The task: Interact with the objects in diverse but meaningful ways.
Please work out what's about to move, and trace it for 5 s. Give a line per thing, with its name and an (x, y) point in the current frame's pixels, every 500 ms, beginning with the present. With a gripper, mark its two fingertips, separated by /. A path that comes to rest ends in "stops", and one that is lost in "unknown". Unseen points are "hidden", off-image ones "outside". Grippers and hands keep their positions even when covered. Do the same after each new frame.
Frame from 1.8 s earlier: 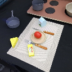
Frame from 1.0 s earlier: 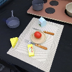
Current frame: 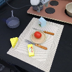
light blue milk carton: (43, 22) (43, 22) (43, 22) (43, 22) (43, 22) (43, 22) (43, 22) (44, 21) (45, 20) (44, 19) (32, 24)
gripper: (39, 9)/(46, 4) (41, 15)/(44, 9) (43, 16)/(42, 10) (44, 17)/(43, 11) (44, 19)/(43, 13) (43, 21)/(42, 15) (43, 23)/(42, 17) (43, 23)/(42, 19) (46, 20)/(45, 16) (44, 20)/(43, 16) (33, 25)/(34, 20)

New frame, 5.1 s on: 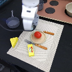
light blue milk carton: (30, 25) (24, 29) (21, 31) (20, 31) stops
gripper: (31, 27)/(32, 21) (21, 32)/(23, 26) (19, 32)/(22, 27) (18, 33)/(21, 29) (17, 33)/(21, 26) (16, 28)/(20, 21) (10, 30)/(19, 24) (7, 32)/(16, 26) (8, 34)/(18, 29) (6, 36)/(17, 32) (4, 39)/(15, 35)

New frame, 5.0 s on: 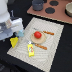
yellow cheese wedge: (14, 42) (14, 42) (14, 42) (14, 42) (14, 42) (14, 42) (10, 38) (13, 31) (26, 24) (33, 20) (36, 21)
gripper: (4, 39)/(15, 35) (4, 40)/(15, 37) (5, 40)/(16, 39) (6, 41)/(17, 41) (10, 42)/(17, 41) (11, 42)/(16, 41) (6, 40)/(12, 39) (11, 31)/(17, 30) (22, 24)/(27, 22) (30, 20)/(34, 19) (34, 21)/(38, 19)

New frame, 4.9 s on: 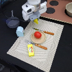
yellow cheese wedge: (36, 20) (36, 21) (35, 22) (35, 22) (35, 22) (35, 22) hidden hidden hidden hidden hidden
gripper: (34, 20)/(38, 19) (34, 21)/(38, 20) (34, 16)/(41, 12) (36, 17)/(44, 13) (35, 25)/(43, 20) (33, 27)/(41, 23) (32, 30)/(40, 25) (32, 34)/(39, 29) (34, 37)/(41, 31) (34, 38)/(40, 33) (36, 37)/(40, 34)

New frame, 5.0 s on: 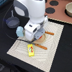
red tomato: (39, 35) (40, 28) (42, 20) (37, 18) (32, 17) (28, 17) (23, 18) (19, 20) (15, 22) (13, 23) (13, 24)
gripper: (36, 37)/(40, 34) (45, 29)/(48, 25) (42, 22)/(44, 18) (37, 20)/(38, 17) (32, 18)/(33, 15) (26, 18)/(28, 14) (21, 19)/(23, 15) (16, 19)/(18, 16) (13, 20)/(17, 17) (12, 21)/(18, 16) (14, 17)/(22, 14)

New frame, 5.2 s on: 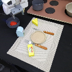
red tomato: (13, 24) (13, 24) (13, 24) (13, 24) (14, 24) (15, 22) (17, 14) (19, 11) (22, 9) (27, 11) (28, 12)
gray frying pan: (13, 22) (13, 22) (13, 22) (13, 22) (13, 22) (14, 20) (17, 13) (21, 11) (26, 9) (30, 10) (32, 12)
gripper: (15, 17)/(22, 13) (16, 18)/(23, 15) (16, 20)/(23, 16) (16, 20)/(22, 17) (18, 20)/(20, 19) (20, 18)/(20, 18) (22, 10)/(22, 10) (26, 7)/(26, 7) (31, 5)/(31, 5) (35, 6)/(35, 6) (38, 8)/(38, 8)

